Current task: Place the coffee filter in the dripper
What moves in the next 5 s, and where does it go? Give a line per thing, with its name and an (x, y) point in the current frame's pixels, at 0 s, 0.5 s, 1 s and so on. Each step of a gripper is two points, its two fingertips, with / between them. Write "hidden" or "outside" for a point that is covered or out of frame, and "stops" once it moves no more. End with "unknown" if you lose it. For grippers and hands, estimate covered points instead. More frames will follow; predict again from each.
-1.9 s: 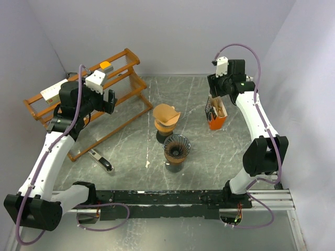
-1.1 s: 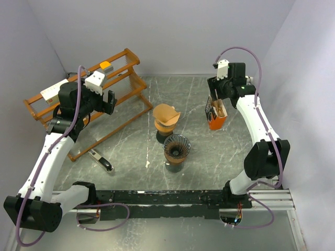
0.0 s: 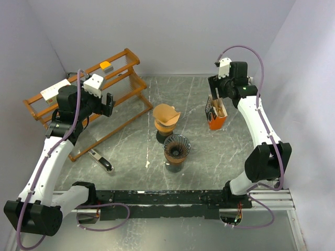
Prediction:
robot's right gripper: (212, 93)/(226, 88) (212, 95)/(226, 90) (211, 96)/(224, 91) (212, 93)/(222, 89) (216, 96)/(224, 92) (219, 100)/(225, 97) (218, 101)/(224, 98) (217, 102)/(222, 100) (218, 102)/(221, 100) stops

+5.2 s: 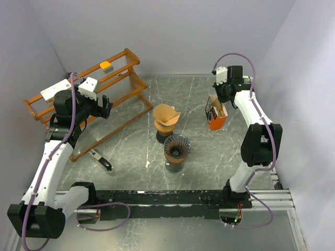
brown paper coffee filter: (220, 108) (221, 100) (221, 92) (221, 84) (191, 83) (156, 103) (139, 120) (136, 121) (136, 121) (136, 121) (136, 118)
robot's left gripper: (94, 96)/(111, 103) (94, 96)/(111, 103) (95, 96)/(112, 103) (95, 96)/(112, 103) (104, 93)/(118, 103) (114, 96)/(123, 113) (124, 108)/(126, 125) (126, 112)/(127, 127) (134, 123)/(134, 128) (134, 122)/(134, 122) (135, 119)/(135, 119)
robot's right gripper: (219, 99)/(220, 99) (221, 96)/(222, 95) (223, 92)/(224, 92) (225, 78)/(226, 77) (196, 74)/(197, 73) (162, 96)/(162, 95) (143, 113)/(143, 111) (140, 114)/(139, 113) (138, 113)/(138, 112) (143, 123)/(142, 110) (144, 126)/(143, 118)

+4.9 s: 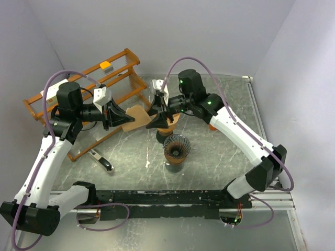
brown paper coffee filter: (136, 118) (135, 119) (139, 125) (139, 128) (139, 128) (137, 128) (136, 129) (136, 130) (137, 129) (138, 127) (139, 127)
robot's left gripper: (134, 119)/(134, 119) (134, 116)/(134, 123) (129, 109)/(131, 122) (129, 108)/(131, 120) (125, 107)/(128, 120) (126, 109)/(129, 121) (127, 110)/(129, 122) (127, 111)/(129, 123) (127, 113)/(129, 124) (126, 115)/(129, 126) (126, 117)/(128, 126)
robot's right gripper: (146, 127)/(144, 116) (142, 124)/(141, 123) (147, 130)/(146, 129) (145, 132)/(145, 131) (145, 132)/(145, 131) (142, 132)/(142, 131) (143, 132)/(143, 132) (143, 132)/(143, 131) (144, 132)/(143, 131) (144, 131)/(144, 130) (146, 130)/(145, 129)

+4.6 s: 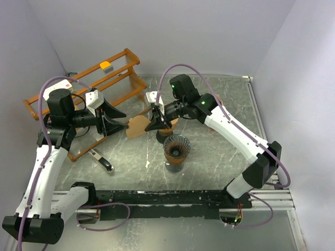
brown paper coffee filter: (138, 127) (139, 127) (138, 129) (138, 131) (136, 132) (135, 132) (135, 133) (136, 132) (136, 134) (135, 132) (134, 131)
robot's left gripper: (125, 115)/(128, 125) (126, 116)/(128, 126) (125, 108)/(128, 121) (125, 106)/(128, 121) (125, 108)/(128, 123) (124, 111)/(127, 124) (125, 112)/(127, 125) (123, 111)/(126, 125) (120, 109)/(125, 121) (122, 112)/(125, 123) (123, 113)/(125, 125)
robot's right gripper: (145, 130)/(145, 129) (146, 130)/(145, 129) (145, 131)/(145, 130) (145, 133)/(144, 132) (143, 137)/(143, 136) (142, 135)/(142, 134) (142, 136)/(142, 135) (143, 134)/(143, 133) (144, 137)/(144, 136) (142, 134)/(142, 133) (140, 132)/(140, 131)

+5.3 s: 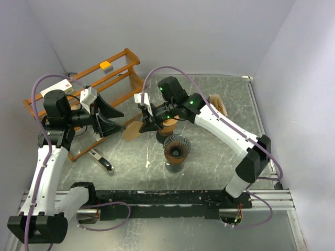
brown paper coffee filter: (133, 131) (132, 129) (137, 135) (135, 134) (135, 135) (134, 135) (133, 136) (132, 136) (130, 132) (127, 128) (125, 127)
robot's left gripper: (123, 114)/(125, 127) (122, 113)/(125, 126) (120, 112)/(124, 126) (122, 115)/(125, 129) (121, 115)/(124, 129) (120, 113)/(123, 127) (121, 115)/(124, 129) (122, 116)/(124, 129) (123, 121)/(125, 132) (124, 125)/(124, 127) (124, 127)/(124, 127)
robot's right gripper: (139, 132)/(139, 131) (140, 132)/(140, 131) (145, 138)/(144, 137) (141, 136)/(141, 135) (142, 136)/(141, 135) (143, 138)/(143, 137) (141, 138)/(141, 137) (141, 138)/(140, 137) (137, 135)/(137, 134) (134, 134)/(134, 133) (135, 136)/(133, 123)

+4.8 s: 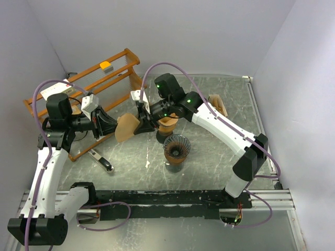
brown paper coffee filter: (127, 128) (122, 124) (118, 128) (116, 132) (116, 134) (117, 137) (117, 136) (117, 136) (118, 137) hidden hidden
robot's left gripper: (124, 126)/(124, 126) (118, 123)/(118, 123) (116, 125)/(116, 125) (118, 126)/(118, 126) (121, 129)/(121, 129) (122, 129)/(122, 129) (121, 131)/(121, 131) (122, 132)/(122, 132) (125, 135)/(125, 135) stops
robot's right gripper: (134, 134)/(132, 130) (140, 134)/(139, 115) (134, 139)/(129, 118) (123, 141)/(116, 119) (121, 143)/(114, 123) (124, 142)/(117, 124) (125, 141)/(118, 126) (127, 145)/(121, 133) (125, 141)/(119, 128) (128, 142)/(122, 131) (131, 144)/(127, 135)

